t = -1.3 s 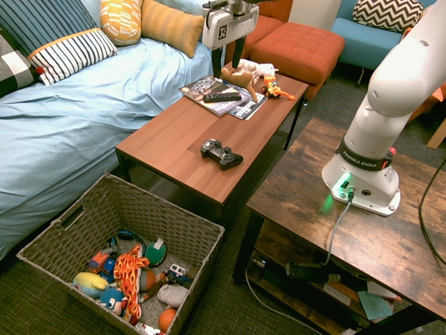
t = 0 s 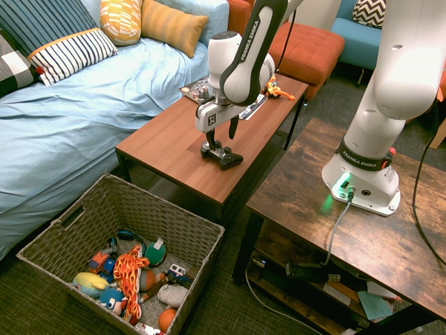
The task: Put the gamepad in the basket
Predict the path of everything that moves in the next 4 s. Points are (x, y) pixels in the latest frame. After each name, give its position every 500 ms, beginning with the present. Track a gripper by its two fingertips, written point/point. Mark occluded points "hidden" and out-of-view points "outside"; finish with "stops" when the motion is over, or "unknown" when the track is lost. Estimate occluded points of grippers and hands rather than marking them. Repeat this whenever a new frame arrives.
black gamepad: (222, 154) (222, 154) (222, 154) (217, 143) (195, 139) (156, 157) (142, 201) (145, 247) (146, 258)
gripper: (230, 137)/(214, 147) (224, 148)/(208, 158) (225, 150)/(208, 160) (220, 151)/(210, 157) (196, 130)/(186, 139) (156, 151)/(145, 163) (138, 198)/(127, 212) (142, 245)/(130, 258) (145, 254)/(133, 267)

